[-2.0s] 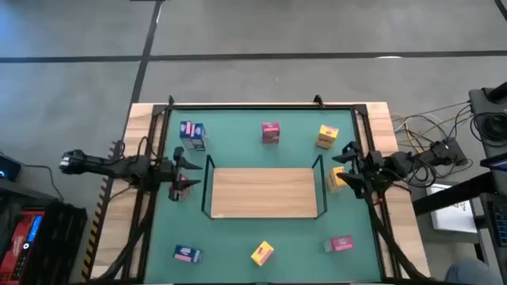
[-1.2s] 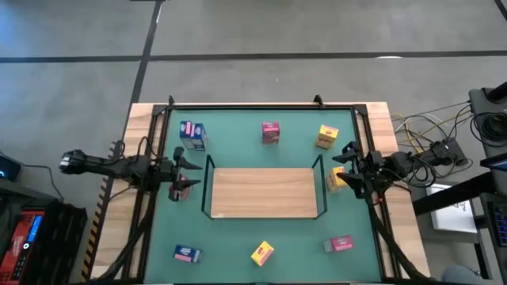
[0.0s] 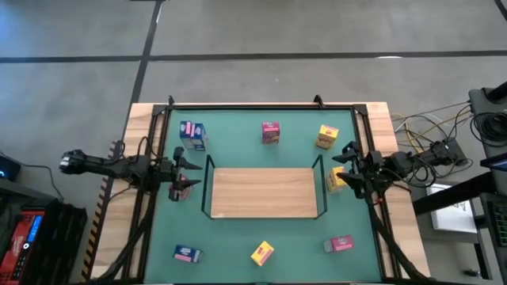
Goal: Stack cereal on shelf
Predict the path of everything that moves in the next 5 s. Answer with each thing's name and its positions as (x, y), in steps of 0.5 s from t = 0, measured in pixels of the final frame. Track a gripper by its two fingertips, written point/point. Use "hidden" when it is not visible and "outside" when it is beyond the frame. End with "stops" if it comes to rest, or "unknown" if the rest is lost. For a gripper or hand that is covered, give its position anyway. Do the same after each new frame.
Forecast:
robot's right gripper: (334, 174)/(331, 159) (333, 168)/(331, 154) (332, 169)/(331, 155) (332, 166)/(331, 153) (332, 162)/(332, 150) (338, 155)/(337, 143) (342, 142)/(345, 135) (340, 143)/(345, 137) (338, 150)/(345, 143) (337, 156)/(345, 150) (337, 168)/(345, 161)

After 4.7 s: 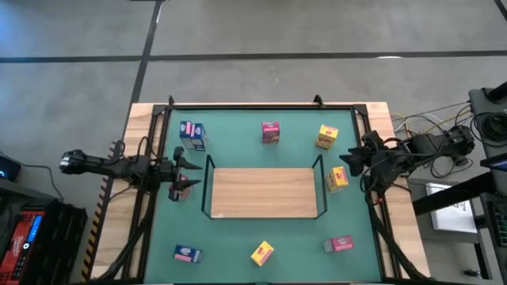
robot's right gripper: (335, 159)/(344, 153) (333, 168)/(344, 165) (335, 176)/(346, 172) (333, 176)/(345, 172) (332, 179)/(344, 174) (331, 181)/(343, 176) (331, 181)/(343, 176) (331, 182)/(346, 175) (329, 182)/(345, 176) (332, 181)/(342, 177) (333, 175)/(340, 171)

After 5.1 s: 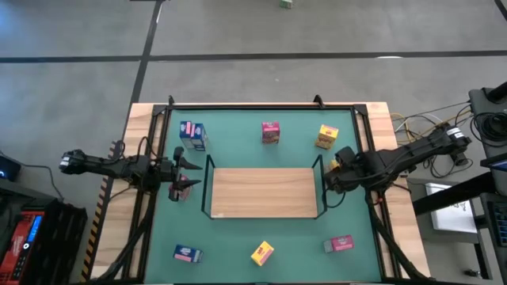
yellow cereal box: (337, 170) (333, 158) (324, 141) (305, 153) (299, 181) (299, 195) (299, 198) stops
robot's right gripper: (333, 172)/(339, 168) (334, 162)/(340, 159) (327, 147)/(333, 141) (310, 159)/(314, 152) (302, 189)/(303, 181) (301, 198)/(302, 190) (301, 198)/(301, 190) (299, 200)/(299, 190) (300, 203)/(299, 193) (299, 206)/(299, 194) (299, 208)/(298, 190)

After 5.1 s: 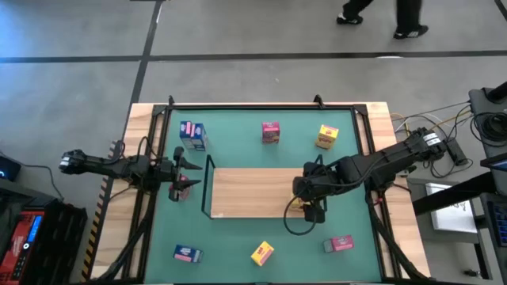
robot's right gripper: (299, 208)/(298, 190) (301, 204)/(301, 183) (305, 184)/(307, 163) (316, 161)/(323, 143) (325, 151)/(334, 134) (325, 141)/(334, 125) (323, 138)/(331, 124) (320, 139)/(327, 126) (320, 138)/(324, 129) (320, 137)/(324, 130) (318, 134)/(322, 127)

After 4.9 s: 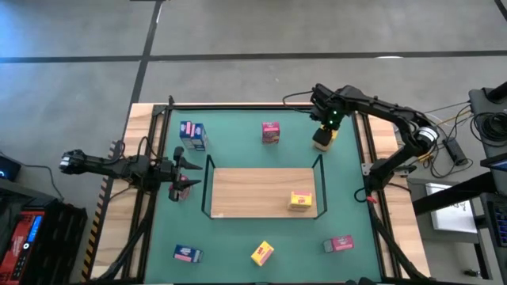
yellow cereal box: (325, 139) (321, 136) (317, 134) (307, 138) (298, 152) (296, 168) (297, 176) (300, 183) (300, 186) stops
robot's right gripper: (319, 135)/(323, 128) (318, 135)/(322, 130) (313, 130)/(316, 124) (302, 132)/(304, 125) (297, 149)/(297, 142) (295, 168)/(295, 160) (296, 174)/(297, 167) (298, 180)/(299, 172) (297, 181)/(298, 173) (296, 185)/(297, 177) (296, 187)/(296, 178)

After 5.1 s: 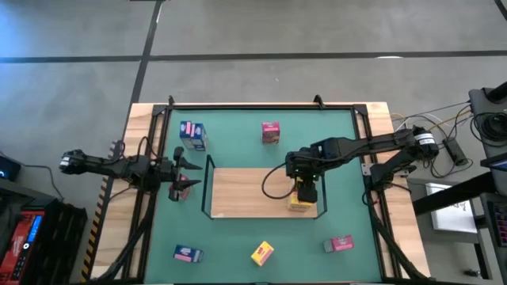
robot's right gripper: (295, 187)/(295, 178) (293, 188)/(293, 177) (292, 191)/(292, 173) (291, 189)/(290, 169) (291, 181)/(290, 161) (291, 160)/(294, 140) (292, 149)/(292, 125) (295, 153)/(294, 129) (299, 156)/(302, 133) (308, 161)/(311, 139) (317, 162)/(320, 142)

